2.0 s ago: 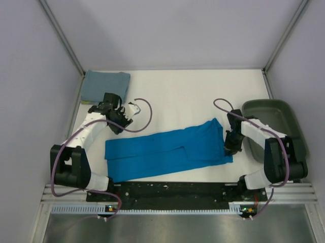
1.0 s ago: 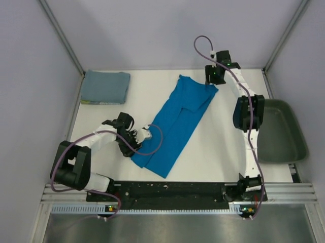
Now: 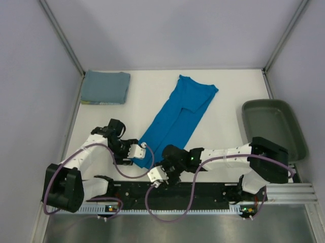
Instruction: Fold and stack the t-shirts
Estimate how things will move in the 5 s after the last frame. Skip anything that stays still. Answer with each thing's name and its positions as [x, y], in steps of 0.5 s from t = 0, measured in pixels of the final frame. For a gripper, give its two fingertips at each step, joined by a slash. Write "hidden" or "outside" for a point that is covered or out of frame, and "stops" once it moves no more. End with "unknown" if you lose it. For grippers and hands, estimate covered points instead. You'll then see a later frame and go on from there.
bright blue t-shirt: [175, 125] [176, 126] [180, 120] [182, 116] [182, 114] [183, 114] [184, 112] [184, 112] [179, 122] [175, 132] [175, 128]
robot's left gripper: [131, 152]/[127, 165] [133, 160]/[133, 160] [142, 149]/[142, 149] [160, 115]/[160, 115] [161, 114]/[161, 114] [156, 92]/[160, 98] [155, 130]/[155, 139] [156, 130]/[155, 139] [151, 142]/[151, 142] [150, 131]/[150, 131] [159, 109]/[159, 109]
robot's right gripper: [166, 182]/[160, 171] [165, 178]/[165, 178] [173, 159]/[173, 158] [191, 126]/[191, 126] [193, 124]/[193, 123] [200, 109]/[205, 104] [189, 150]/[189, 140] [188, 149]/[188, 148] [190, 154]/[190, 153] [196, 137]/[196, 137] [199, 119]/[199, 119]

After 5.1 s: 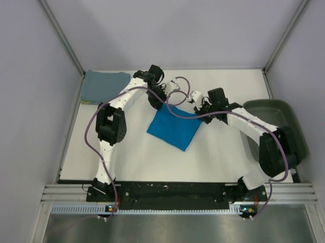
bright blue t-shirt: [175, 127] [175, 125] [175, 125] [175, 124] [176, 123] [176, 123] [176, 123] [149, 99] [126, 82] [115, 82] [110, 85]
robot's left gripper: [159, 109]/[159, 109] [156, 93]/[161, 98] [165, 106]/[165, 106] [167, 104]/[168, 104] [150, 102]/[157, 103] [156, 117]/[165, 117] [165, 115]/[165, 115] [135, 86]/[135, 86] [121, 70]/[121, 70] [104, 68]/[104, 68] [87, 72]/[99, 77]
robot's right gripper: [199, 118]/[199, 118] [205, 112]/[207, 110] [205, 115]/[207, 115] [196, 121]/[196, 121] [195, 113]/[200, 113] [200, 116]/[208, 116] [205, 113]/[213, 112] [206, 121]/[222, 118] [206, 122]/[223, 119] [207, 124]/[224, 121] [207, 124]/[224, 121]

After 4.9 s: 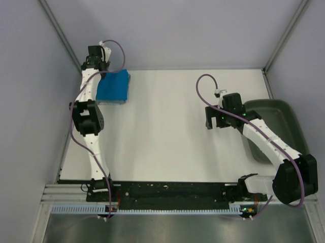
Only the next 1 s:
robot's left gripper: [90, 72]/[99, 76] [84, 72]/[100, 78] [116, 107]/[129, 116]

